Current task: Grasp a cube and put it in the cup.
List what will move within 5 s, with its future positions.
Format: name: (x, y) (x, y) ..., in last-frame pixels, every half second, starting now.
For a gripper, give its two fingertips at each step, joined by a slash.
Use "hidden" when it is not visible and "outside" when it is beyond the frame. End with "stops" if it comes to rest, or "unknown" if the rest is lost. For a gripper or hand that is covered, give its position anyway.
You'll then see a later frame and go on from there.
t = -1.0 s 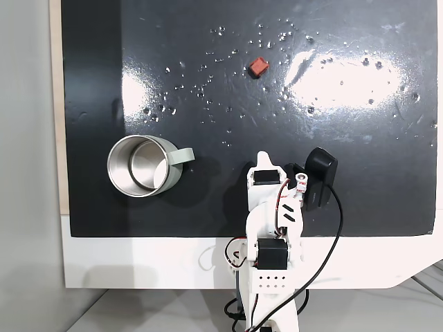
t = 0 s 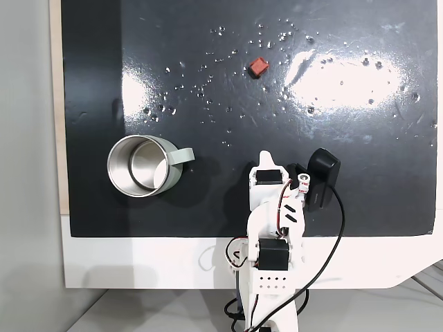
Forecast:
gripper: (269, 155)/(269, 155) (268, 131)/(268, 131) (272, 94)/(272, 94) (271, 79)/(271, 79) (272, 62)/(272, 62) (272, 63)/(263, 40) (270, 74)/(260, 51) (268, 80)/(259, 59) (264, 77)/(258, 64) (264, 74)/(262, 69) (256, 69)/(253, 63)

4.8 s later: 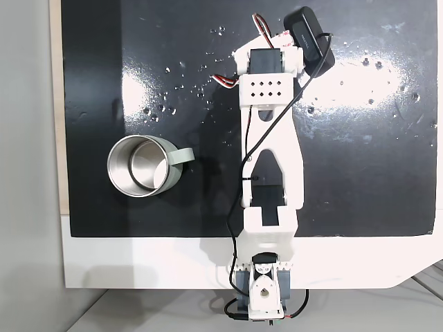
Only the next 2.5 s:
gripper: (259, 73)/(256, 68) (258, 77)/(255, 70) (203, 113)/(199, 109) (165, 159)/(160, 156) (158, 168)/(142, 158) (156, 169)/(137, 158)

